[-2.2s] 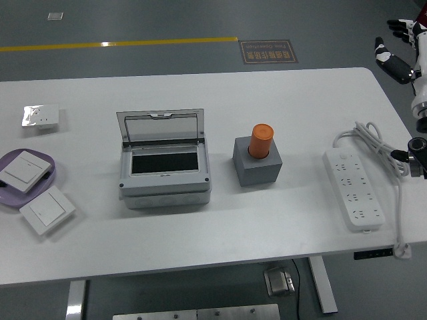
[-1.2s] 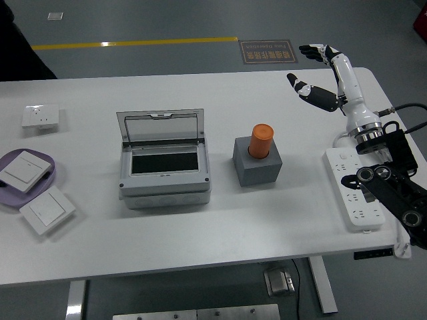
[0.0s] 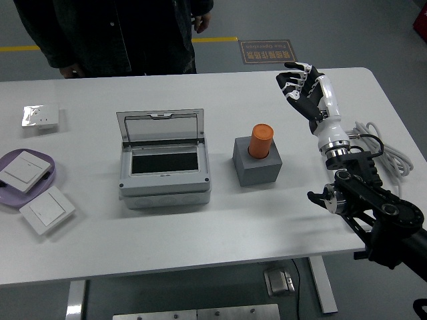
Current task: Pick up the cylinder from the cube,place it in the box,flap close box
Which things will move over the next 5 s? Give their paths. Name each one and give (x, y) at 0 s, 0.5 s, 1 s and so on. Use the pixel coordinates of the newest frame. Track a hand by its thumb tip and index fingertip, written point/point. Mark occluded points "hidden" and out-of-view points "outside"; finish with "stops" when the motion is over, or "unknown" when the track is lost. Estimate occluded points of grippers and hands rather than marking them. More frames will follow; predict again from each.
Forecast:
orange cylinder: (261, 142) (261, 142) (261, 142) (260, 142) (259, 143) (257, 143) (256, 143) (256, 143) (257, 141) (258, 137) (259, 113)
white and black robot hand: (278, 76)/(285, 64) (256, 103)/(262, 92) (244, 120)/(250, 111) (239, 129)/(244, 121) (239, 131)/(242, 123) (240, 131)/(240, 124) (240, 132)/(239, 125) (240, 132)/(238, 125) (241, 131)/(240, 124) (242, 126)/(242, 119) (240, 100)/(240, 92)
human hand on the left: (83, 75)/(77, 81) (107, 67)/(106, 73) (125, 78)/(118, 88) (143, 106)/(123, 134) (147, 111)/(121, 146) (150, 111)/(124, 147) (152, 110)/(126, 146) (152, 110)/(126, 146) (152, 109)/(126, 146) outside outside
human hand on the right: (196, 29)/(198, 33) (225, 60)/(228, 67) (214, 68)/(220, 77) (189, 100)/(209, 125) (187, 109)/(211, 140) (189, 109)/(211, 142) stops

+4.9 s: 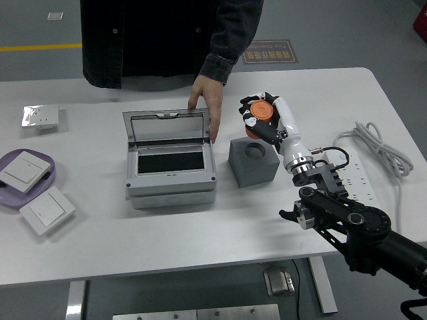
orange cylinder: (260, 120) (257, 83) (226, 72) (166, 111) (156, 146) (175, 150) (181, 151) (185, 157) (176, 163) (169, 161) (168, 161)
white and black robot hand: (241, 109)/(241, 102) (238, 64)/(238, 53) (200, 56)/(193, 46) (126, 113)/(119, 111) (121, 149)/(119, 151) (148, 155)/(145, 152) (160, 160)/(154, 153) (164, 167)/(160, 156) (154, 172)/(151, 147) (133, 164)/(134, 132) (148, 130)/(156, 97)
human hand on the left: outside outside outside outside outside (143, 108)/(115, 143) (65, 105)/(38, 110) outside (166, 65)/(169, 70) (147, 111)/(125, 143) (148, 113)/(126, 144)

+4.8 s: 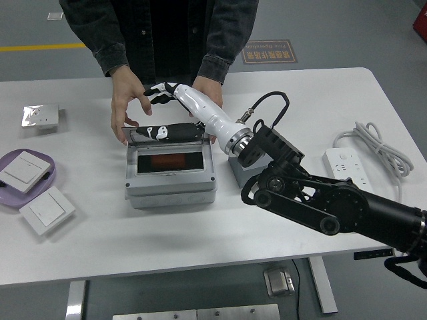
transparent box flap: (167, 134) (167, 128) (169, 136) (169, 156) stops
white and black robot hand: (137, 130)/(144, 94) (165, 129)/(173, 103) (156, 145)/(161, 117) (156, 167)/(159, 140) (159, 169)/(170, 149) (190, 115)/(195, 94) (267, 83)/(274, 65) (328, 77)/(336, 65) (344, 78)/(364, 51) (356, 63)/(360, 45) (357, 59)/(353, 46)
human hand on the left: (149, 114)/(125, 144) (145, 112)/(126, 145) (145, 116)/(126, 145) (141, 112)/(114, 139) outside outside outside outside outside outside outside
human hand on the right: (191, 115)/(213, 143) (193, 111)/(213, 143) (197, 113)/(217, 137) (202, 115)/(213, 134) (146, 53)/(150, 59) (1, 80)/(5, 83) outside outside outside outside outside

